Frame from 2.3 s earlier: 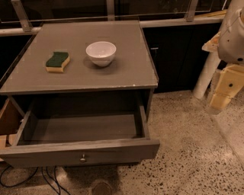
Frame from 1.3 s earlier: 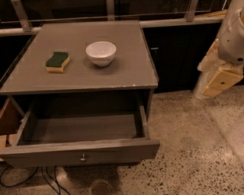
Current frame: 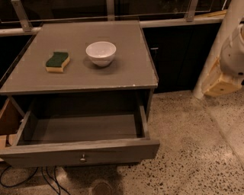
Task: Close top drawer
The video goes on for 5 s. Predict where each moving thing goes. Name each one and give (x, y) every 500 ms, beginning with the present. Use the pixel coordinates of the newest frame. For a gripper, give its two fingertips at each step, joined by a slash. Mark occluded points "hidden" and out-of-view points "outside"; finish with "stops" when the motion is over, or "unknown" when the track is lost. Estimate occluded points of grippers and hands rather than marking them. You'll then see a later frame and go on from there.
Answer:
robot gripper: (204, 93)/(202, 86) (198, 114)/(198, 107) (195, 122)/(195, 116) (186, 127)/(186, 121) (168, 135)/(169, 129) (167, 139)/(167, 133) (163, 143)/(163, 137) (158, 147)/(159, 142) (155, 150)/(155, 145) (151, 153)/(152, 149) (148, 157)/(148, 152)

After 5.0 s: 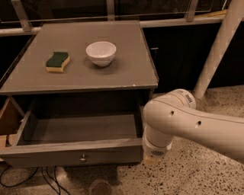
gray wooden drawer: (82, 129) (82, 129) (82, 129) (82, 129) (82, 128) (84, 121) (84, 118) stops
robot gripper: (148, 157)/(148, 152) (145, 156)/(146, 152) (144, 156)/(145, 152) (145, 160)/(145, 148) (145, 173)/(146, 136) (147, 181)/(147, 125) (146, 176)/(146, 131) (144, 161)/(145, 145) (141, 149)/(141, 145) (135, 142)/(136, 138) (132, 139)/(133, 135)

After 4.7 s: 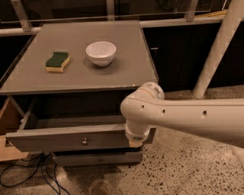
gray wooden drawer: (84, 118) (84, 118) (84, 118) (85, 116) (86, 108) stops
robot gripper: (133, 140)/(134, 136) (132, 139)/(133, 135) (132, 143)/(133, 132) (132, 152)/(133, 123) (133, 166)/(134, 109) (133, 161)/(134, 113) (132, 148)/(133, 126) (131, 136)/(131, 132) (130, 131)/(130, 127) (128, 127)/(129, 124) (128, 127)/(129, 123)

